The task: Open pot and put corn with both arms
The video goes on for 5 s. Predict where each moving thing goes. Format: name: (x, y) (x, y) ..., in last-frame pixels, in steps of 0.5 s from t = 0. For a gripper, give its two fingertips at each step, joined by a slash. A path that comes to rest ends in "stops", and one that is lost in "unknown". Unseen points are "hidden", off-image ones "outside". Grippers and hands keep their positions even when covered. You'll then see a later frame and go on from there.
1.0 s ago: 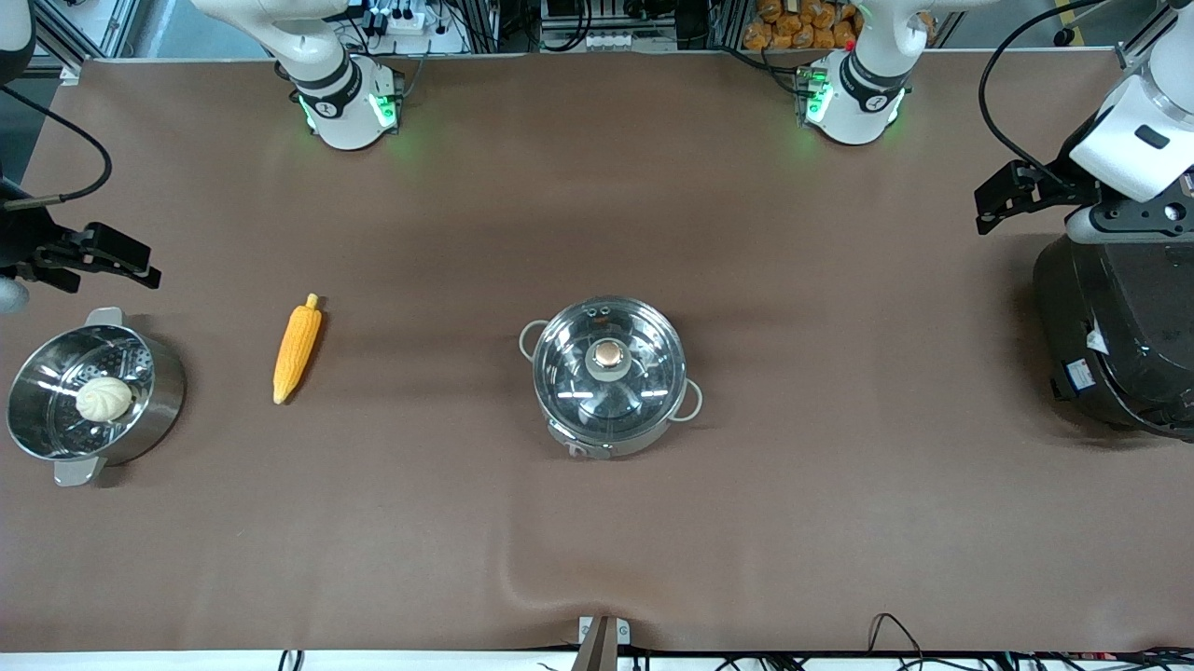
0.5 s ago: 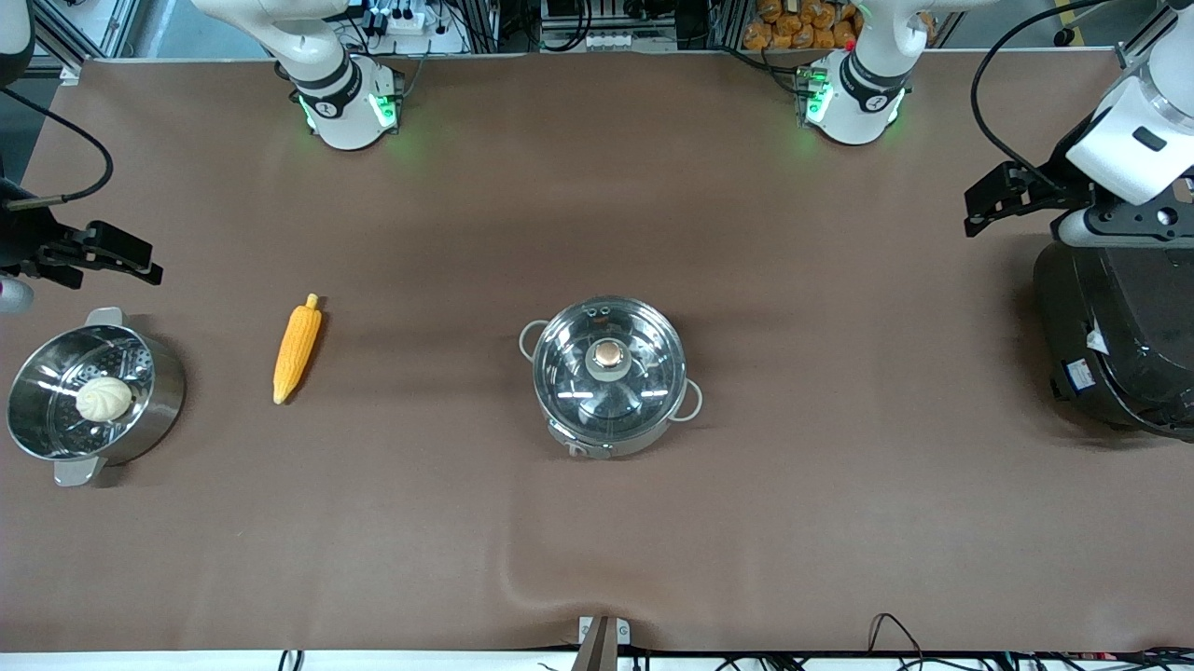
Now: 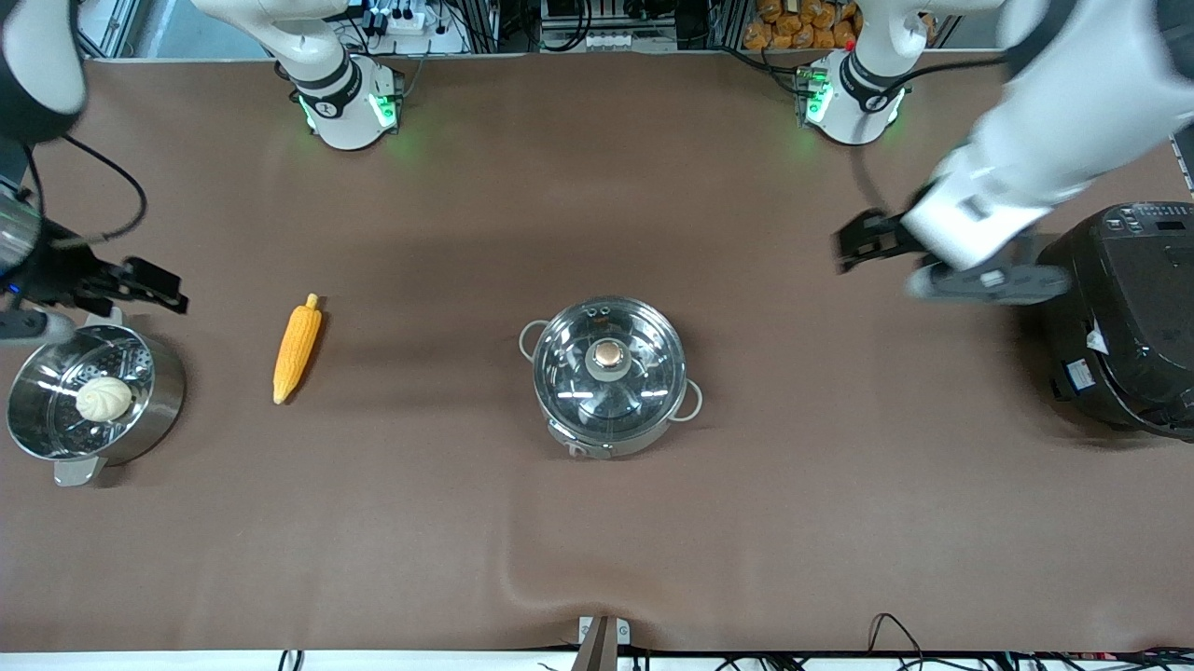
yellow corn cob: (297, 349) (297, 349) (297, 349) (297, 349) (297, 349) (296, 348) (293, 347) (295, 345) (384, 351) (482, 357) (576, 364)
glass pot lid with knob: (608, 365) (608, 365) (608, 365) (608, 365) (608, 365) (608, 365) (608, 365) (608, 365) (669, 358) (736, 350) (800, 344)
robot's left gripper: (840, 269)/(912, 271) (667, 320)/(729, 307) (613, 348)/(670, 332) (595, 365)/(651, 350) (591, 368)/(641, 355) (589, 365)/(634, 353) (592, 366)/(631, 355) (594, 365)/(623, 358) (601, 362)/(632, 354) (682, 338)/(717, 327) (791, 343)/(827, 335)
robot's right gripper: (116, 311)/(184, 308) (176, 340)/(233, 340) (246, 350)/(294, 353) (276, 351)/(320, 358) (274, 347)/(315, 356) (280, 343)/(315, 351) (287, 343)/(306, 347) (291, 339)/(310, 342) (343, 339)/(364, 341) (411, 342)/(432, 344) (571, 360)/(590, 364)

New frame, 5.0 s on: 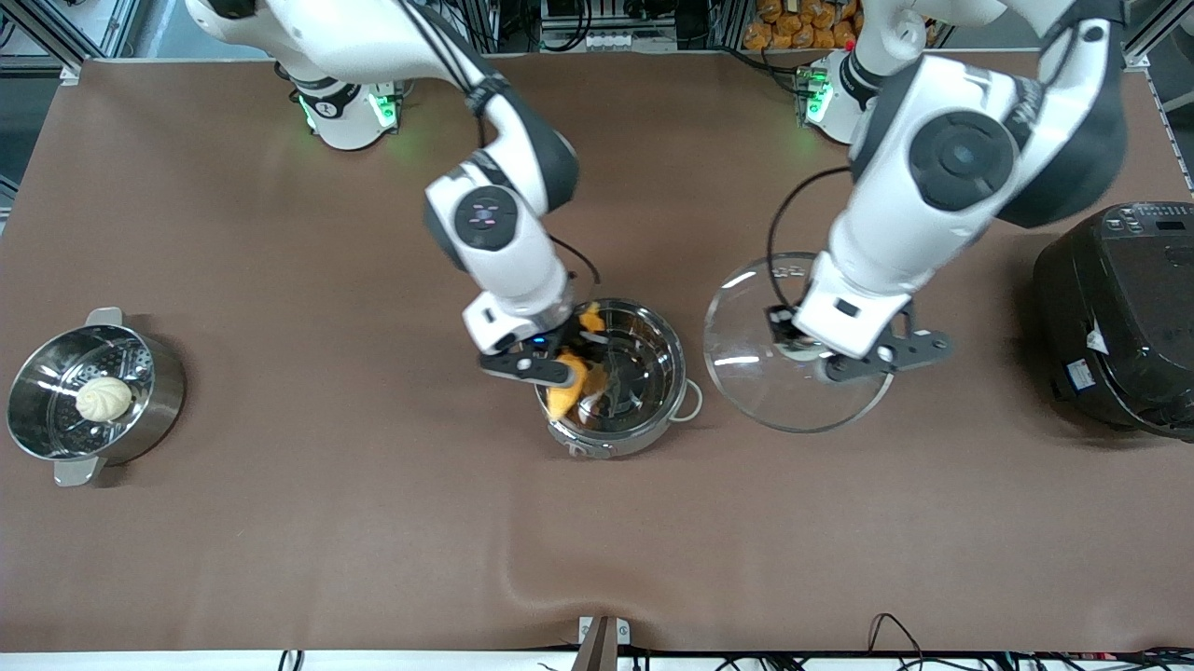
yellow corn cob: (575, 363) (604, 373) stops
glass pot lid with knob: (798, 343) (828, 361) (824, 373) stops
robot's left gripper: (786, 342)/(822, 334) (825, 368)/(856, 360) (815, 373)/(842, 367) (817, 375)/(843, 369) (819, 378)/(852, 369) (839, 384)/(895, 369) (922, 352)/(993, 333) (1002, 311)/(1072, 293) (1017, 282)/(1090, 267) (997, 279)/(1071, 270) (989, 273)/(1070, 269)
robot's right gripper: (565, 360)/(585, 363) (591, 362)/(627, 368) (527, 361)/(582, 373) (351, 393)/(410, 400) (236, 337)/(300, 334) (173, 315)/(241, 315) (157, 311)/(226, 312) (114, 281)/(189, 278) (106, 275)/(182, 273) stops

